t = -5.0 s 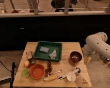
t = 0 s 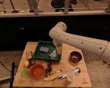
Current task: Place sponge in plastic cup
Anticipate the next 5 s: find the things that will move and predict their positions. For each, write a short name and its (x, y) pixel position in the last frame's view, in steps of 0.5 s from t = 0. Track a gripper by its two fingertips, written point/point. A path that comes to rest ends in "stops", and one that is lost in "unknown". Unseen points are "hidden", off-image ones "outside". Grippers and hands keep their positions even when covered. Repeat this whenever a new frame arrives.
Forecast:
robot's right gripper: (59, 54)/(56, 42) (56, 53)/(53, 42) (54, 51)/(51, 42) (52, 49)/(51, 44) (51, 46)/(51, 45) (49, 47)/(49, 44) (47, 52)/(47, 43) (45, 53)/(45, 43) (44, 54)/(44, 45) (43, 55)/(44, 46) (42, 54)/(44, 45)

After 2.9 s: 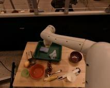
robot's right gripper: (48, 51)/(47, 43) (45, 53)/(46, 43) (44, 54)/(44, 44) (43, 55)/(44, 46) (43, 54)/(44, 45) (42, 54)/(44, 45) (42, 54)/(45, 45) (43, 55)/(46, 46) (43, 55)/(46, 48) (44, 53)/(45, 50) (45, 52)/(45, 51)

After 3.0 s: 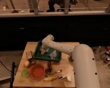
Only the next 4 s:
robot's right gripper: (42, 54)/(45, 45) (43, 55)/(46, 46) (43, 55)/(46, 48) (44, 53)/(45, 50) (45, 52)/(45, 51) (45, 51)/(45, 51) (45, 51)/(45, 51) (45, 51)/(46, 50) (45, 50)/(45, 49)

